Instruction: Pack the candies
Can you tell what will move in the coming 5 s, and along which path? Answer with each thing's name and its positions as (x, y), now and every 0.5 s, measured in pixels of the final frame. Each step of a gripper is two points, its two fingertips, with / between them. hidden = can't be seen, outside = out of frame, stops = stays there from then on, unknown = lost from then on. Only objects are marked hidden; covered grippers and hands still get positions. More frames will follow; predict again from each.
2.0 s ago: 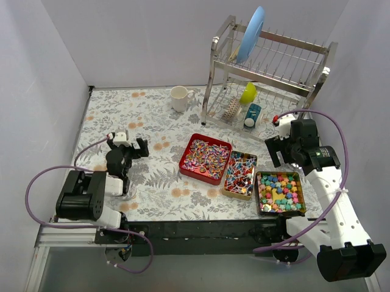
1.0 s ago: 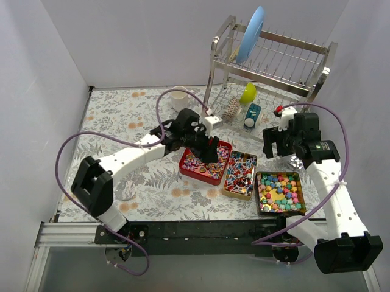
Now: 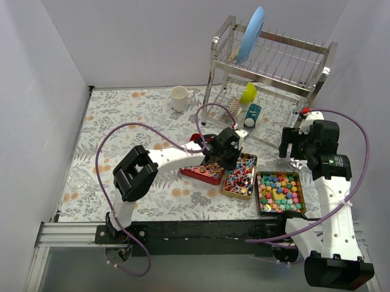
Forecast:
red tin of swirl lollipops: (205, 159) (203, 158) (181, 147) (151, 133) stops
gold tin of stick lollipops: (240, 176) (235, 175) (206, 165) (177, 152) stops
square tin of star candies: (280, 193) (280, 193) (280, 193) (280, 193) (280, 193) (274, 192) (243, 176) (221, 162) (216, 158) stops
robot's left gripper: (235, 167)/(236, 168) (226, 163)/(227, 164) (201, 152)/(201, 153) (174, 141)/(174, 141) (183, 131)/(183, 131) (177, 132)/(178, 132) (168, 129)/(169, 129) (161, 127)/(162, 127) (122, 117)/(140, 119) (82, 160)/(99, 159) (78, 176)/(88, 175)
robot's right gripper: (281, 147)/(303, 148) (279, 148)/(301, 149) (278, 148)/(300, 148) (274, 160)/(293, 152) (272, 189)/(275, 182) (256, 187)/(256, 187) (225, 162)/(225, 161) (199, 140)/(199, 140) (201, 137)/(205, 122) (208, 141)/(213, 127) (211, 144)/(215, 131)

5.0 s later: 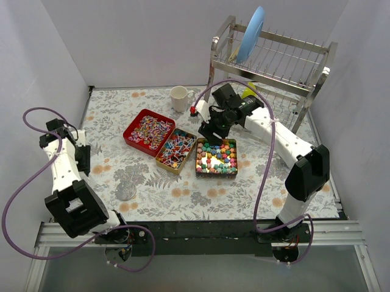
clear round jar: (82, 178) (84, 176) (121, 142) (168, 184) (177, 193) stops
metal scoop: hidden hidden (296, 163) (296, 163) (296, 163) (296, 163) (296, 163) (296, 163) (292, 160) (268, 142) (227, 142)
robot's left gripper: (77, 176)/(88, 175) (87, 182)/(90, 181) (121, 145)/(122, 146) (172, 190)/(172, 191) (177, 196)/(178, 198) (194, 160)/(202, 174) (190, 144)/(200, 156) (187, 144)/(196, 155) (188, 143)/(198, 153) (201, 138)/(210, 145) (206, 130)/(212, 131)
robot's right gripper: (210, 144)/(215, 131) (217, 149)/(222, 135) (231, 140)/(239, 128) (278, 158)/(292, 148) (284, 165)/(300, 157) (302, 168)/(316, 159) (305, 174)/(313, 161) (305, 174)/(310, 162) (305, 173)/(305, 173) (277, 147)/(277, 146) (241, 147)/(241, 146)

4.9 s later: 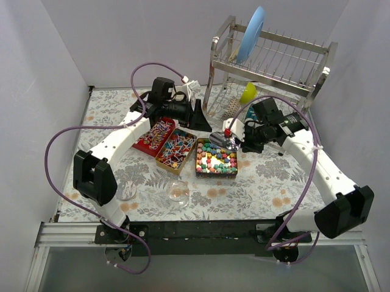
metal scoop: (229, 143) (218, 138) (208, 132) (207, 135) (207, 135) (207, 135) (207, 134) (207, 136) (215, 141) (232, 146) (236, 144)
robot's left gripper: (205, 128)/(212, 130) (206, 134)/(206, 134) (193, 131)/(193, 131) (193, 135)/(193, 135) (193, 135)/(193, 134) (193, 134)/(193, 134) (193, 135)/(193, 134) (193, 135)/(193, 135) (180, 133)/(186, 131) (177, 146)/(177, 145) (181, 150)/(181, 150)
robot's right gripper: (243, 149)/(243, 148) (235, 142)/(235, 141) (225, 145)/(231, 123) (214, 139)/(217, 126) (217, 138)/(218, 131) (220, 138)/(221, 134) (219, 139)/(220, 134) (217, 137)/(218, 135) (229, 143)/(229, 142) (244, 140)/(244, 139) (249, 141)/(249, 140)

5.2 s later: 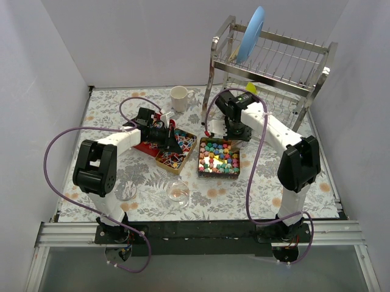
square tin of star candies: (219, 158) (219, 158) (220, 158) (220, 158) (220, 158) (218, 159) (212, 162) stops
metal scoop: (235, 143) (234, 144) (233, 145) (232, 147) (228, 147) (222, 149) (215, 153) (211, 156) (209, 158) (204, 158) (203, 159)
robot's left gripper: (183, 152)/(183, 152) (186, 157)/(186, 157) (187, 162)/(187, 162) (187, 163)/(187, 163) (188, 163)/(188, 163) (189, 163)/(189, 163) (190, 162)/(190, 162) (191, 163)/(191, 163) (191, 163)/(191, 163) (188, 157)/(189, 157) (178, 154)/(181, 153)
robot's right gripper: (247, 140)/(247, 138) (245, 142)/(245, 140) (244, 143)/(244, 142) (246, 147)/(246, 146) (243, 149)/(243, 147) (235, 147)/(235, 145) (229, 151)/(229, 149) (223, 155)/(224, 154) (221, 161)/(221, 160) stops

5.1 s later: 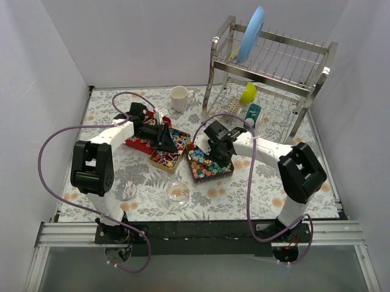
metal scoop: (203, 159) (201, 158) (199, 157) (194, 166) (188, 181) (186, 184) hidden (183, 160) (182, 156) (208, 154) (220, 156)
robot's left gripper: (175, 152)/(178, 151) (165, 139)/(168, 138) (159, 137)/(163, 135) (144, 133)/(150, 132) (140, 136)/(147, 134) (139, 133)/(146, 132) (148, 136)/(148, 136) (163, 147)/(163, 147) (166, 144)/(166, 144) (167, 152)/(167, 152) (173, 162)/(173, 162)
robot's right gripper: (221, 165)/(222, 163) (224, 165)/(225, 164) (222, 146)/(222, 144) (219, 166)/(219, 164) (214, 170)/(214, 168) (215, 162)/(213, 161) (212, 160)/(211, 158) (203, 151)/(203, 149) (208, 149)/(207, 147) (241, 140)/(240, 138) (243, 140)/(242, 139)

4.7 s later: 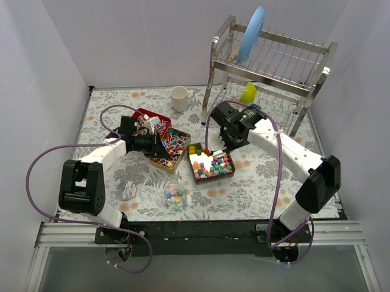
gold tin of stick lollipops: (171, 150) (171, 150) (171, 154) (171, 159) (174, 162) (177, 163) (179, 163) (178, 160) (177, 160) (176, 160) (174, 158)
square tin of star candies: (211, 162) (211, 162) (212, 163) (214, 164) (215, 165) (215, 166) (215, 166) (214, 162) (212, 159) (208, 154) (205, 151)
metal scoop: (218, 153) (221, 159) (222, 164) (223, 166) (228, 166) (225, 168) (218, 171) (211, 167) (205, 161) (201, 155) (199, 151)
robot's left gripper: (170, 157)/(171, 157) (173, 165)/(174, 165) (178, 171)/(178, 171) (181, 175)/(182, 175) (187, 178)/(188, 178) (192, 179)/(193, 179) (196, 176)/(197, 176) (195, 171)/(195, 171) (195, 171)/(195, 170) (195, 169)/(195, 169) (186, 156)/(187, 155)
robot's right gripper: (242, 140)/(242, 139) (244, 143)/(243, 141) (244, 148)/(243, 147) (240, 148)/(238, 147) (245, 153)/(243, 151) (241, 158)/(240, 156) (232, 168)/(232, 166) (227, 167)/(227, 165) (220, 163)/(221, 162) (213, 157)/(214, 156) (209, 159)/(210, 158)

